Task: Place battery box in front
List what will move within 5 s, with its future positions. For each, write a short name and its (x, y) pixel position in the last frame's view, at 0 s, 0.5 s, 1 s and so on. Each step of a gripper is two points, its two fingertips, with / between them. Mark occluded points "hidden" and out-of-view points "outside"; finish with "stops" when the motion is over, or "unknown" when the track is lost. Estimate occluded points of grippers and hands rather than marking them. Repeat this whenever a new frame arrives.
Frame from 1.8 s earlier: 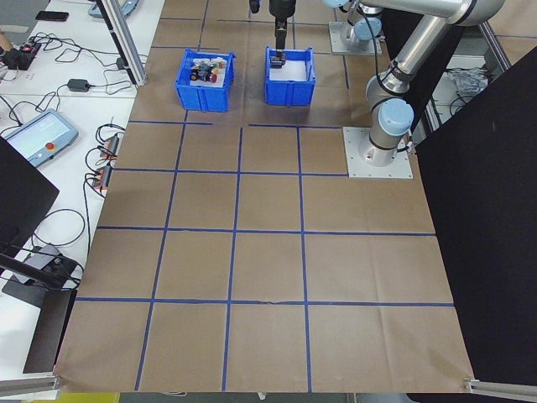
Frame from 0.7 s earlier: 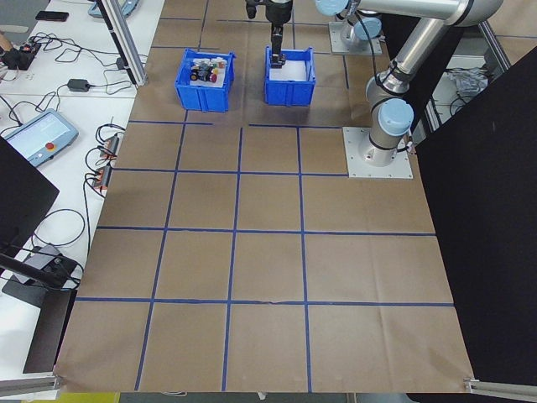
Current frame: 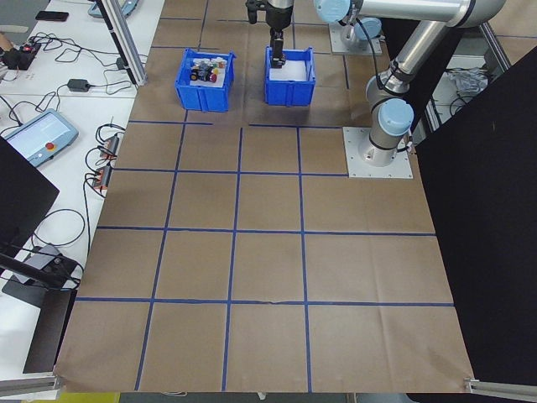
blue bin with colored buttons: (205, 81) (205, 81) (205, 81) (205, 81) (205, 81) (205, 81) (203, 77) (202, 73) (200, 68) (206, 45) (213, 17)
robot's left gripper: (275, 65)/(273, 48) (299, 75)/(287, 60) (331, 83)/(310, 76) (341, 79)/(319, 77) (334, 78)/(313, 76) (325, 74)/(305, 73) (322, 70)/(302, 69) (319, 69)/(299, 68) (320, 69)/(301, 69) (319, 71)/(304, 71) (311, 70)/(309, 70)
robot's right gripper: outside outside (236, 2)/outside (231, 31)/(213, 23) (235, 62)/(215, 56) (239, 78)/(218, 76) (235, 84)/(215, 81) (230, 79)/(219, 77) (225, 66)/(219, 65) (220, 31)/(214, 30) (231, 0)/outside

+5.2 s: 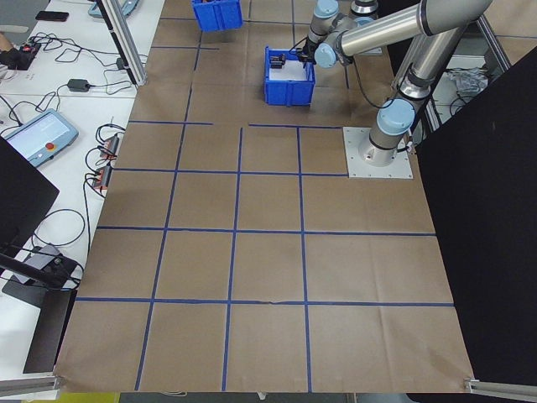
blue bin with black battery: (289, 76) (274, 76) (254, 79) (232, 83) (219, 77) (207, 72) (202, 70) (204, 73) (206, 75) stops
blue bin with colored buttons: (216, 6) (230, 3) (239, 2) (241, 3) (246, 3) (250, 4) (254, 7) (258, 13) (261, 19) (264, 27) (267, 37)
robot's left gripper: (308, 68)/(307, 68) (300, 65)/(300, 65) (282, 71)/(281, 70) (252, 75)/(252, 75) (232, 68)/(231, 68) (227, 60)/(226, 60) (227, 58)/(221, 57) (239, 55)/(222, 50) (253, 58)/(234, 49) (268, 67)/(258, 53) (269, 63)/(269, 48)
robot's right gripper: outside outside outside outside outside outside outside outside (275, 7)/(270, 6) (287, 19)/(281, 18) (293, 30)/(288, 29)

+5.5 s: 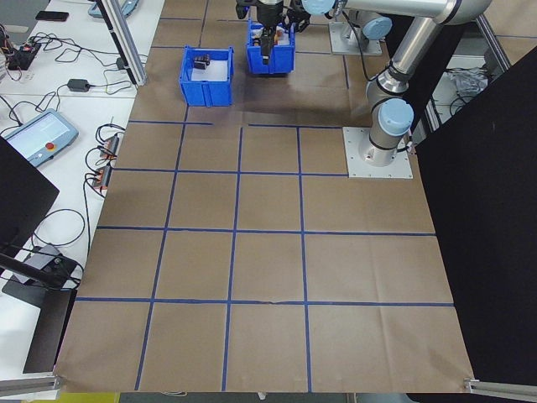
blue bin with colored buttons: (270, 47) (269, 55) (269, 61) (270, 63) stops
robot's right gripper: (292, 40)/(287, 39) (292, 53)/(286, 52) (290, 56)/(285, 54) (292, 54)/(287, 53) (295, 52)/(283, 48) (298, 31)/(278, 27) (280, 4)/outside outside outside stops

